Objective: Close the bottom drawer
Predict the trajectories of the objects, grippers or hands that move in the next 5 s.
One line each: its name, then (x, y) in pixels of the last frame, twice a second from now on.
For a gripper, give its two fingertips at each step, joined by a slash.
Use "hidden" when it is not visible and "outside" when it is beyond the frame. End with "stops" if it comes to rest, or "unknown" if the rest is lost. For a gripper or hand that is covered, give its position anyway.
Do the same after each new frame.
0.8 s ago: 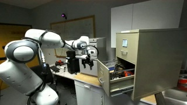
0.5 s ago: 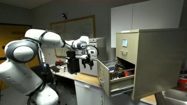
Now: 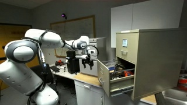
beige filing cabinet drawer: (115, 77) (115, 77) (115, 77) (115, 77) (118, 76) (121, 75) (123, 75) stops
gripper: (91, 70)/(85, 68) (91, 70)/(86, 68) (94, 68)/(89, 68) (93, 67)/(91, 67) (99, 67)/(99, 67) (107, 65)/(107, 65) (124, 55)/(123, 55) (130, 53)/(130, 53) (130, 53)/(130, 53) (114, 54)/(114, 54) (108, 59)/(108, 59)

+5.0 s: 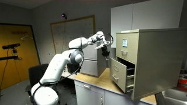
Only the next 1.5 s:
gripper: (108, 59)/(108, 59) (110, 67)/(110, 67) (116, 69)/(116, 69) (122, 69)/(122, 69)

